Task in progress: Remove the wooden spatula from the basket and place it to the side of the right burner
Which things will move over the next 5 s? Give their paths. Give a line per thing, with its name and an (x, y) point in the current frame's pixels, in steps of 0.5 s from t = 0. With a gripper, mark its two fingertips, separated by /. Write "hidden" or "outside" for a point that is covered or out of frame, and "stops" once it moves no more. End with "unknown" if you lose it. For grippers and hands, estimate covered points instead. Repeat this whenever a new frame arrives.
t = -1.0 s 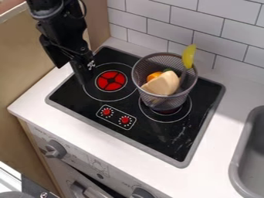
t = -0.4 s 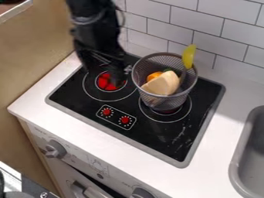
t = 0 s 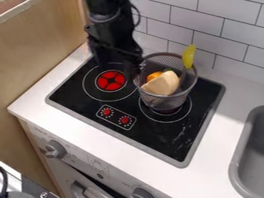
black robot gripper: (103, 69)/(131, 81) (115, 57)/(142, 72) (127, 55)/(155, 70) (134, 55)/(164, 69) (145, 60)/(178, 75) (151, 68)/(186, 84) (153, 76)/(191, 92) (153, 80)/(191, 96) (152, 79)/(187, 97) (151, 81)/(180, 97) (151, 80)/(177, 94)

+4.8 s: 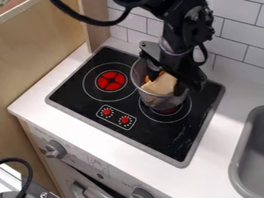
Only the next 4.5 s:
tan wooden spatula: (160, 85) (159, 83) (159, 78) (166, 67) (186, 72) (209, 81) (223, 101) (209, 109) (196, 109) (202, 128)
black robot gripper: (152, 81)/(177, 95) (151, 79)/(176, 93) (150, 74)/(175, 85) (158, 60)/(185, 71) (176, 66)/(209, 74) (196, 76)/(234, 82) (210, 97)/(245, 104) (195, 103)/(223, 116) (184, 106)/(207, 121) (183, 110)/(208, 130)

